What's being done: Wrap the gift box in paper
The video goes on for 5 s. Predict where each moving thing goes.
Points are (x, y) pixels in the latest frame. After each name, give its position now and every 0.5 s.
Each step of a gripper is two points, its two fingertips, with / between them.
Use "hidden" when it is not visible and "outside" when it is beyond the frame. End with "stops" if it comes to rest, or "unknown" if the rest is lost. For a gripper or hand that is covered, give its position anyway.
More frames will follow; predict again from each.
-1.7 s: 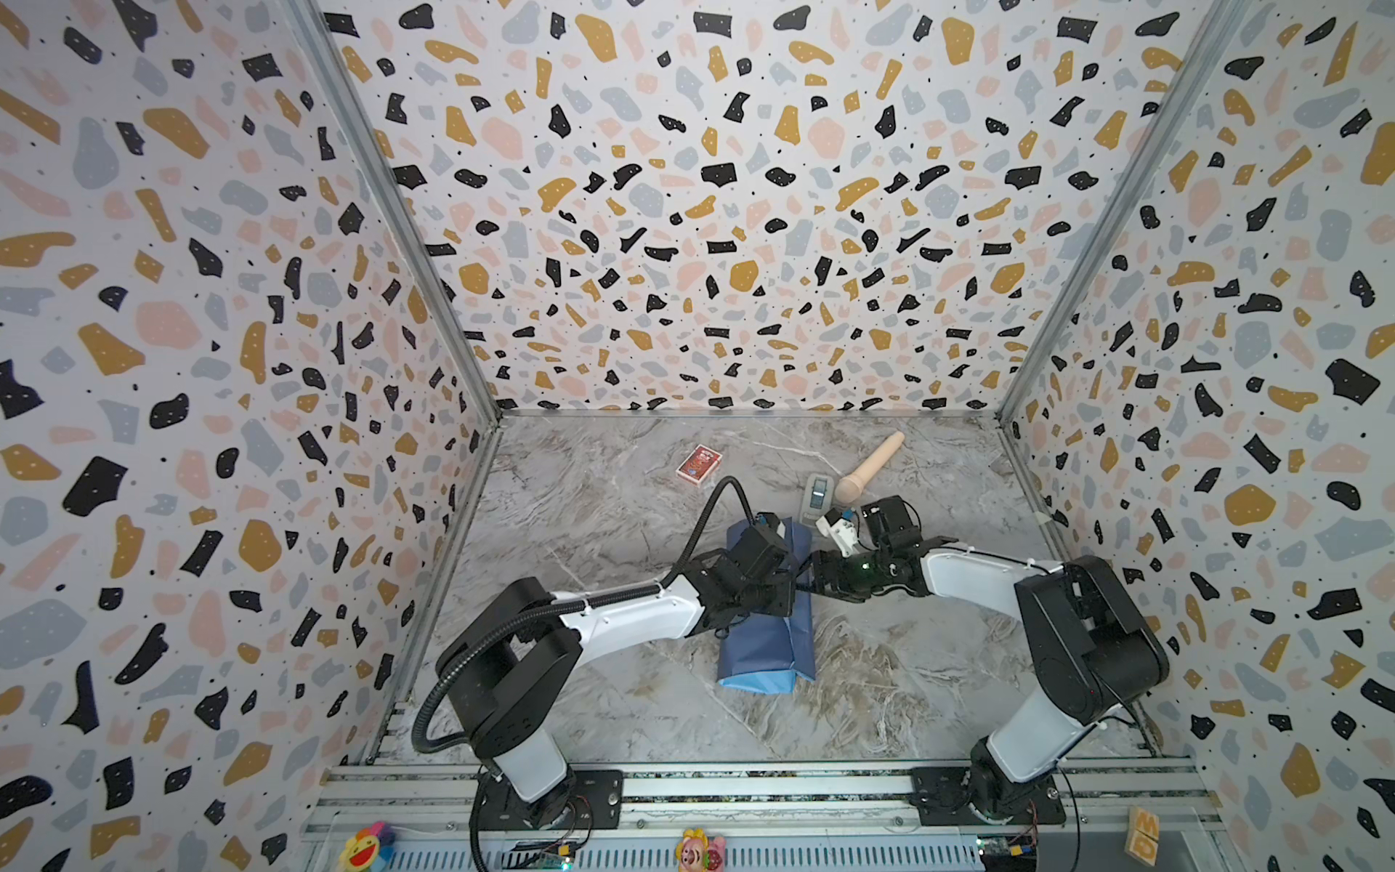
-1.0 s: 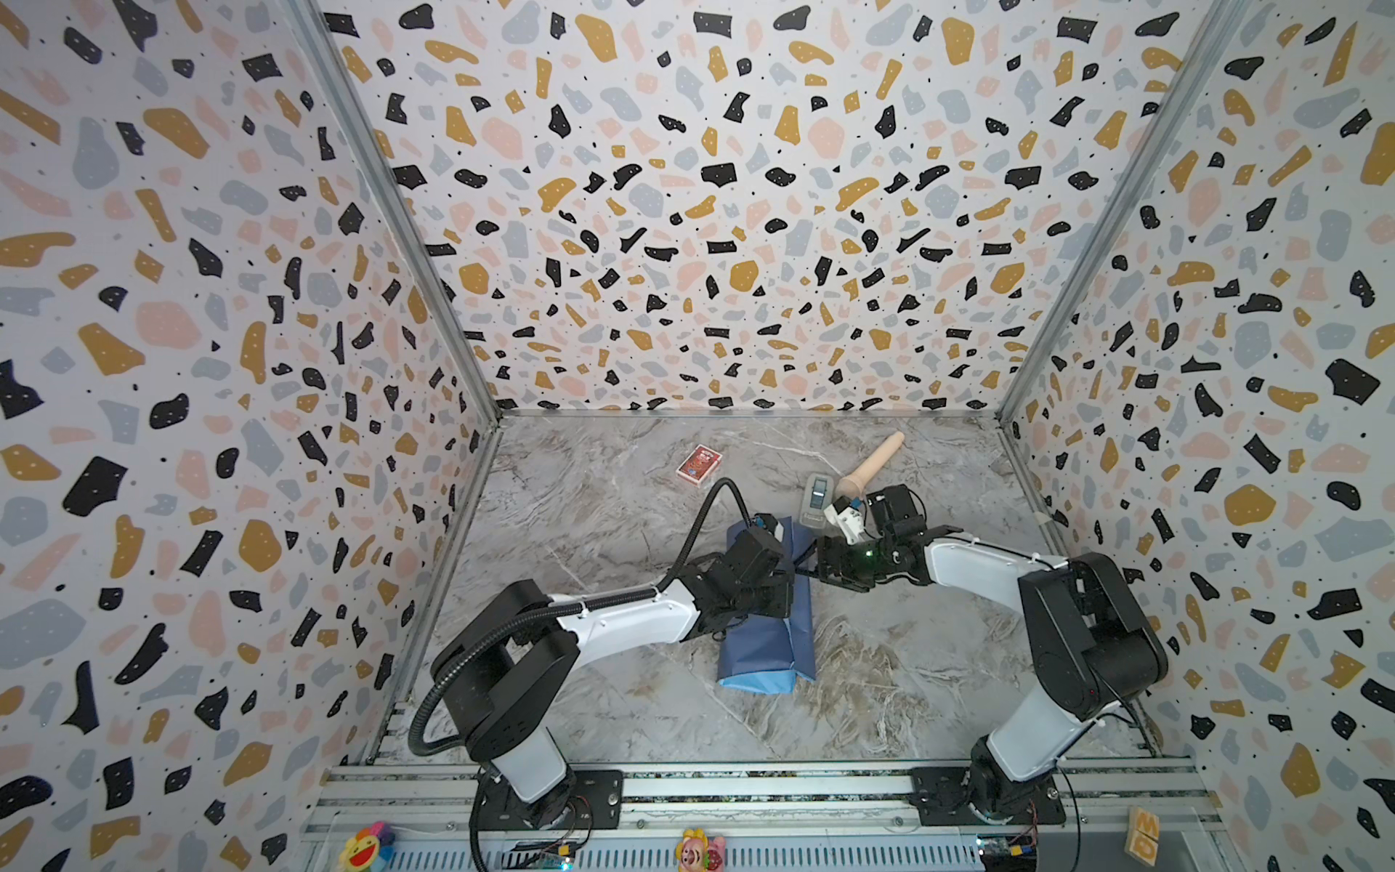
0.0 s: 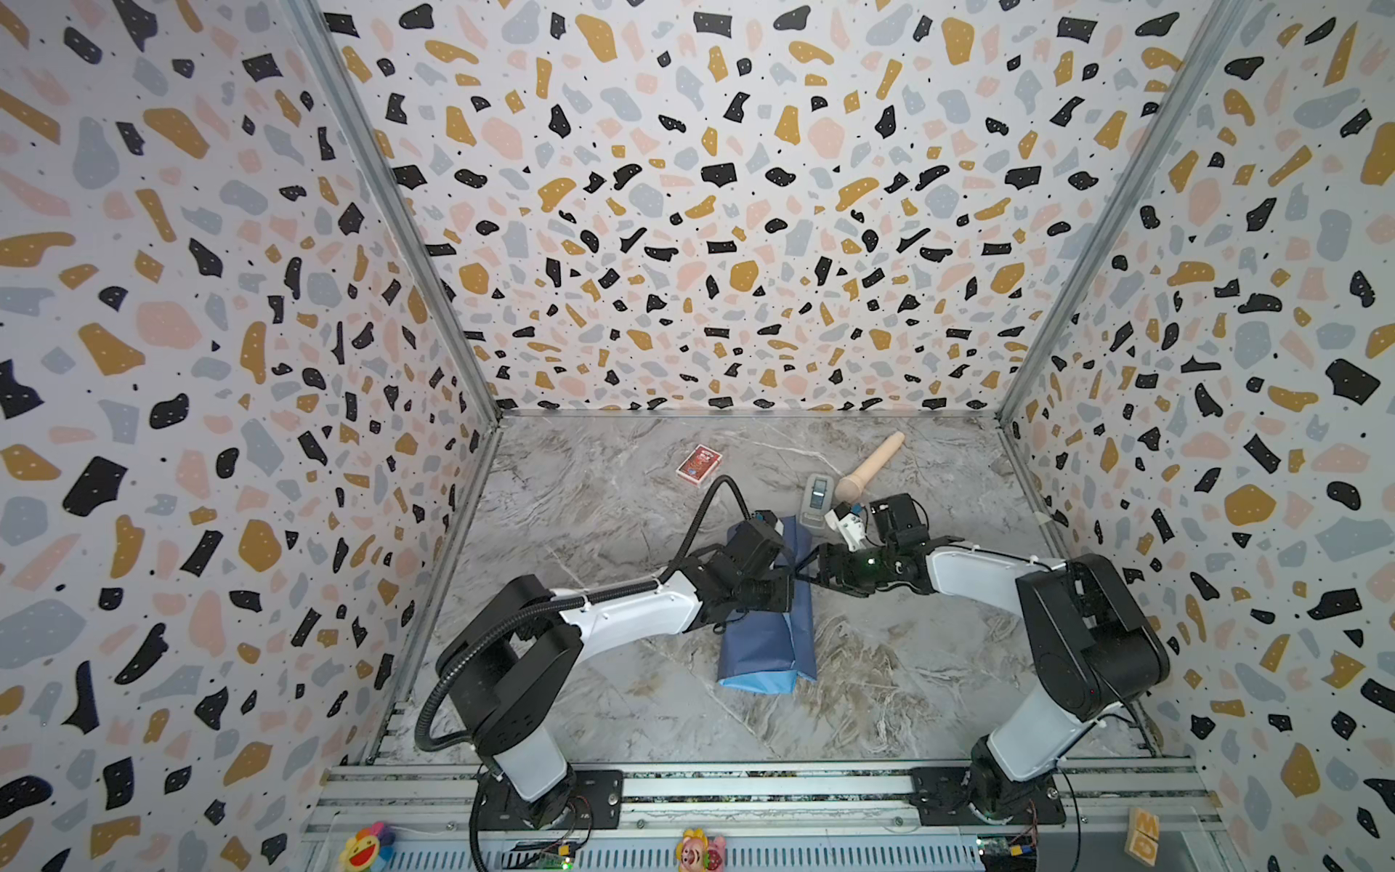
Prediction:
robot's left gripper: (792, 587)/(793, 587) (795, 586)/(795, 586) (795, 586)/(797, 586) (795, 585)/(807, 585) (794, 584)/(812, 584) (794, 583)/(813, 584) (765, 570)/(793, 571) (716, 584)/(755, 587) stops
robot's right gripper: (794, 573)/(819, 581) (794, 573)/(819, 581) (794, 572)/(820, 581) (797, 568)/(823, 578) (817, 544)/(845, 555) (795, 561)/(821, 571) (797, 561)/(822, 569) (797, 561)/(822, 569) (797, 561)/(822, 569) (792, 559)/(819, 562) (776, 563)/(804, 562)

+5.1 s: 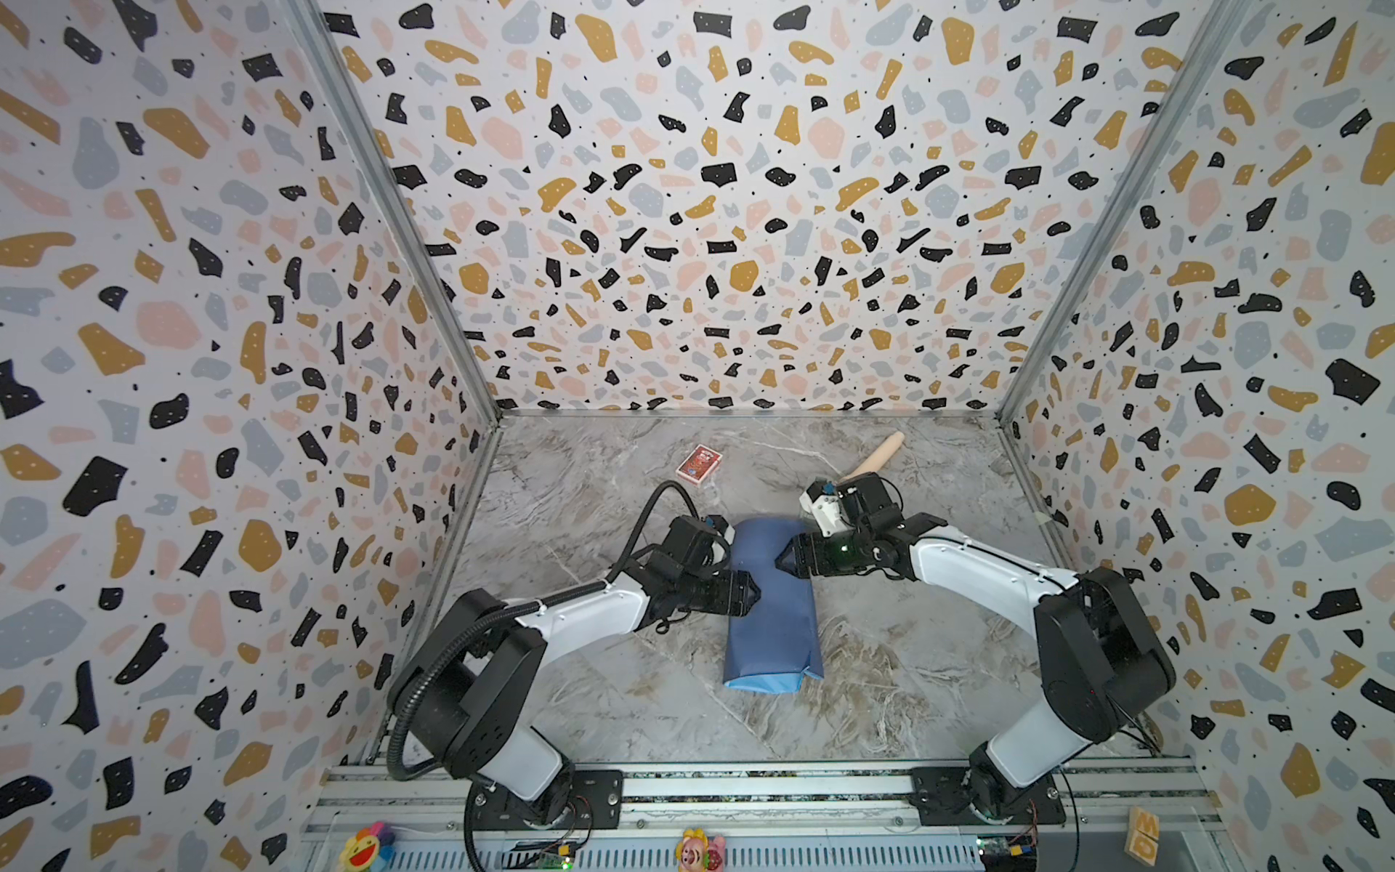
robot's right gripper: (774, 563)/(803, 561) (766, 559)/(794, 557) (756, 556)/(783, 553) (782, 526)/(812, 526) (824, 494)/(844, 506) (811, 491)/(825, 502) (808, 496)/(820, 507) (806, 497)/(814, 507) stops

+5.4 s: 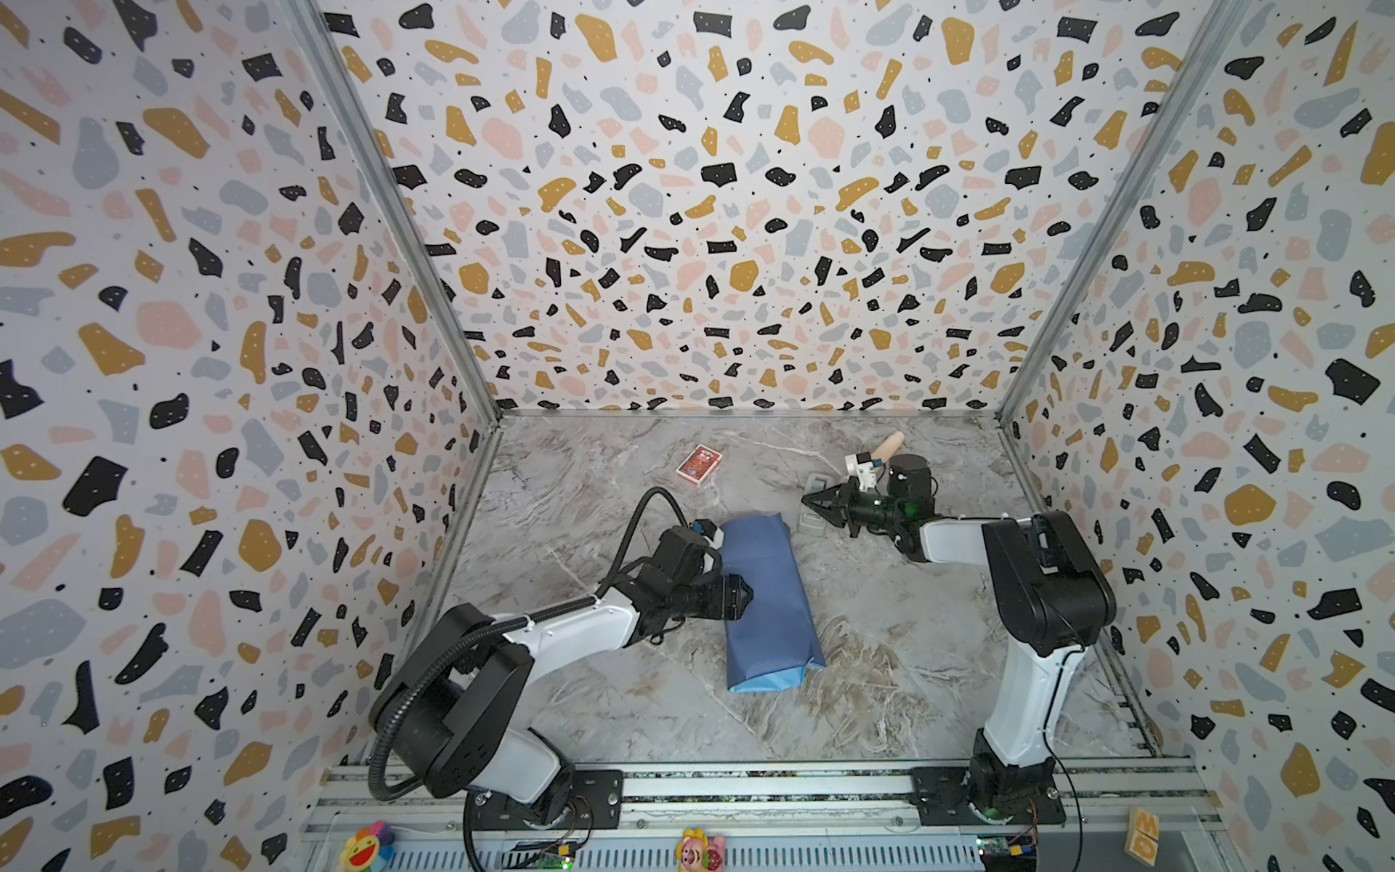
robot's right gripper: (804, 497)/(804, 497) (806, 521)/(806, 521) (808, 531)/(808, 531) (817, 537)/(817, 537) (825, 533)/(825, 533) (790, 555)/(790, 555) (789, 557)/(789, 557) (791, 559)/(791, 559) stops

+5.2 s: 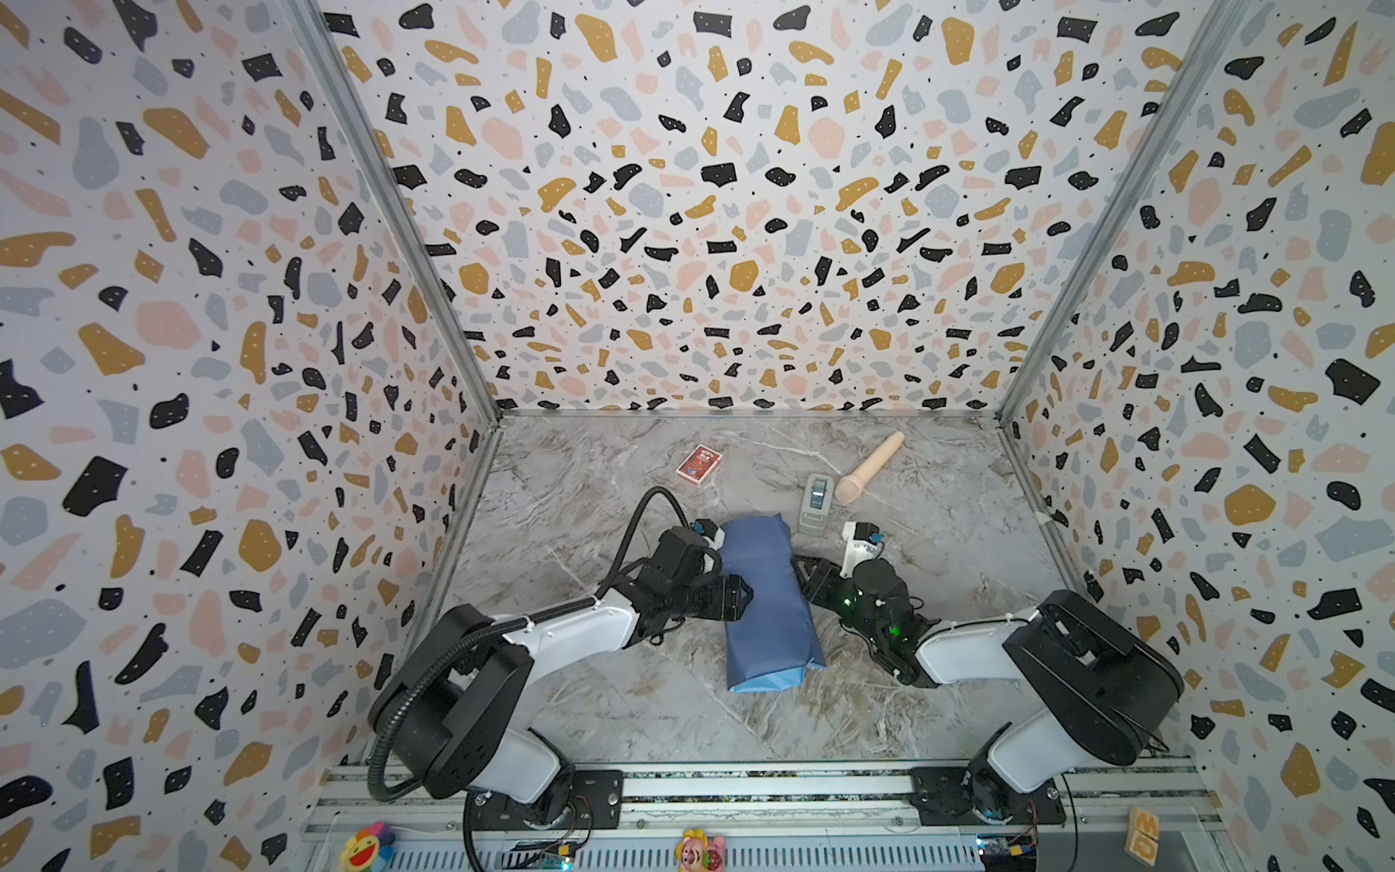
robot's right gripper: (794, 556)/(805, 560) (811, 543)/(827, 547) (780, 560)/(788, 559) (779, 570)/(783, 569) (786, 564)/(790, 563) (789, 562)/(797, 561) (780, 563)/(792, 561) (777, 563)/(791, 562) (767, 567)/(791, 569) (799, 574)/(828, 575) (774, 596)/(798, 599)

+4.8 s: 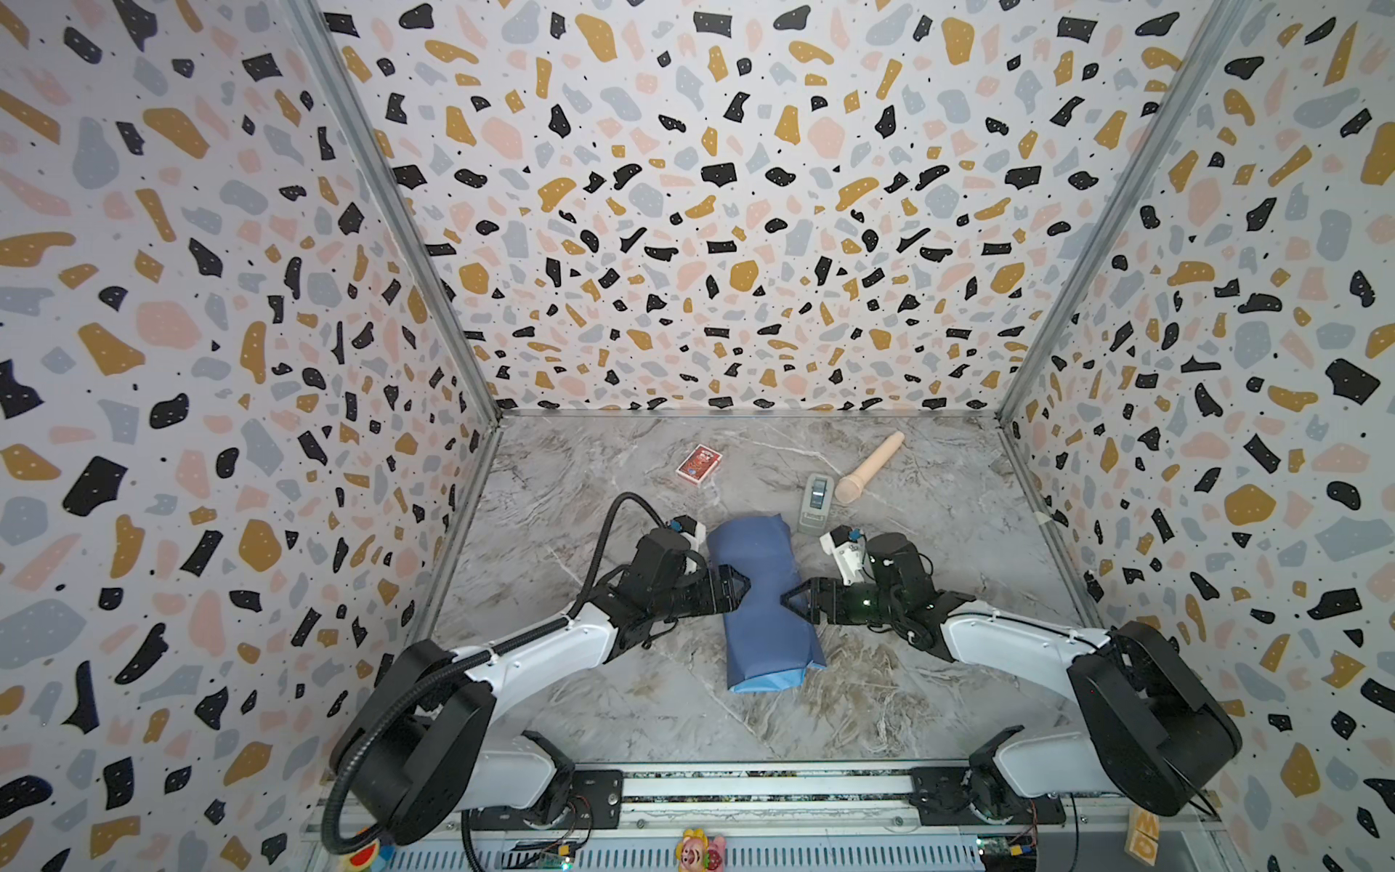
gift box in blue paper: (765, 602) (760, 594) (756, 586) (751, 580) stops
robot's left gripper: (712, 586)/(749, 581) (716, 570)/(746, 560) (697, 586)/(732, 580) (711, 598)/(746, 595) (704, 617)/(742, 623) (699, 624)/(738, 630) (697, 624)/(734, 631) (696, 622)/(734, 627) (695, 623)/(733, 628) (685, 622)/(727, 628) (698, 622)/(739, 630)
robot's right gripper: (783, 598)/(810, 599) (763, 581)/(787, 586) (770, 571)/(799, 571) (765, 563)/(794, 562) (770, 608)/(800, 597) (777, 615)/(805, 604) (776, 617)/(801, 606) (777, 619)/(810, 606) (782, 628)/(815, 613) (791, 629)/(824, 615) (785, 640)/(820, 619)

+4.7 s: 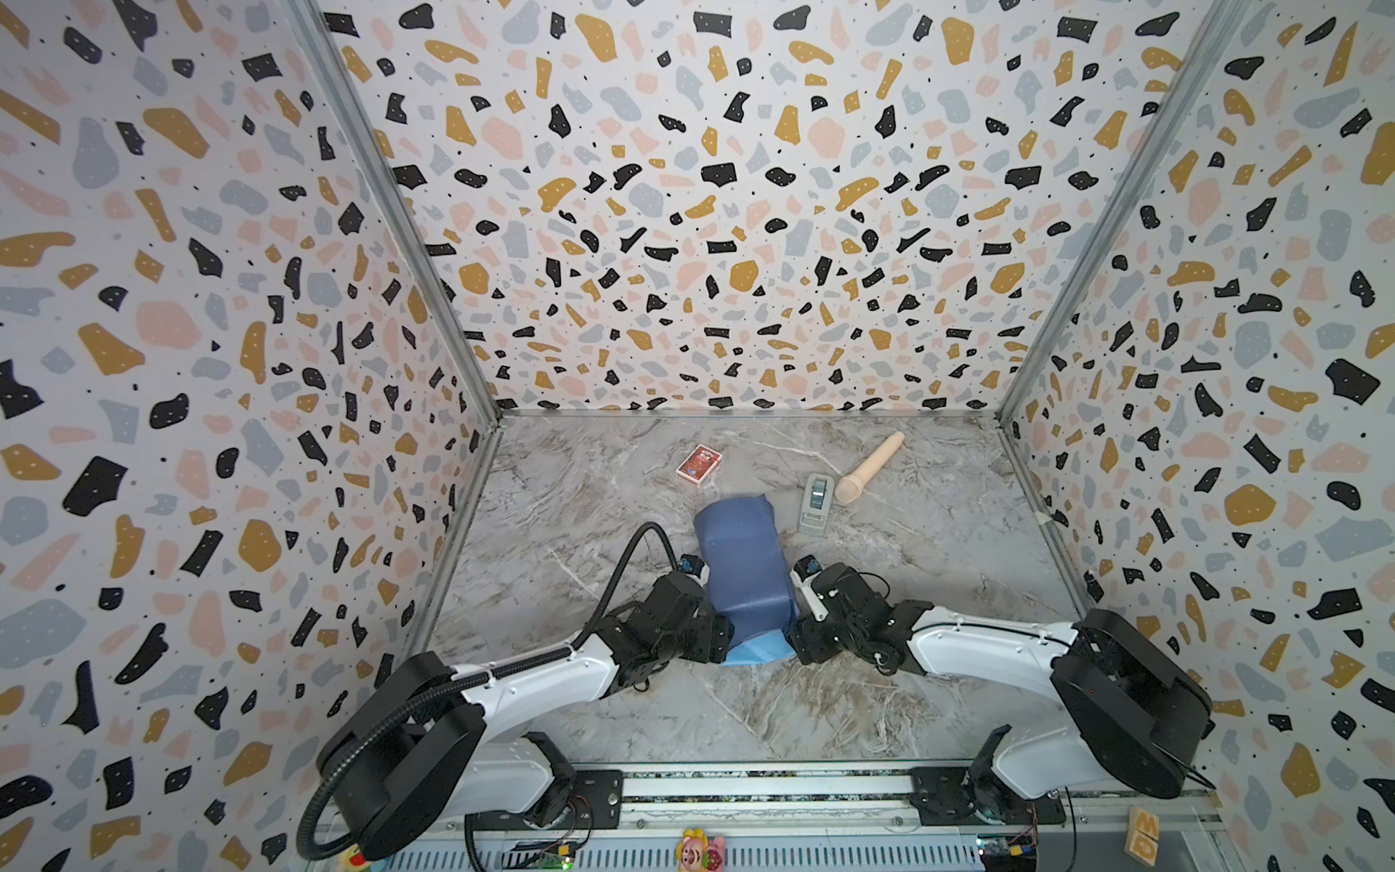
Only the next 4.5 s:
robot's left gripper: (691, 621)/(733, 628) (697, 627)/(738, 634) (699, 625)/(740, 633) (702, 624)/(736, 630) (700, 628)/(734, 634) (702, 634)/(738, 642) (703, 646)/(738, 658) (702, 649)/(722, 655) (708, 647)/(720, 651) (713, 648)/(714, 648)

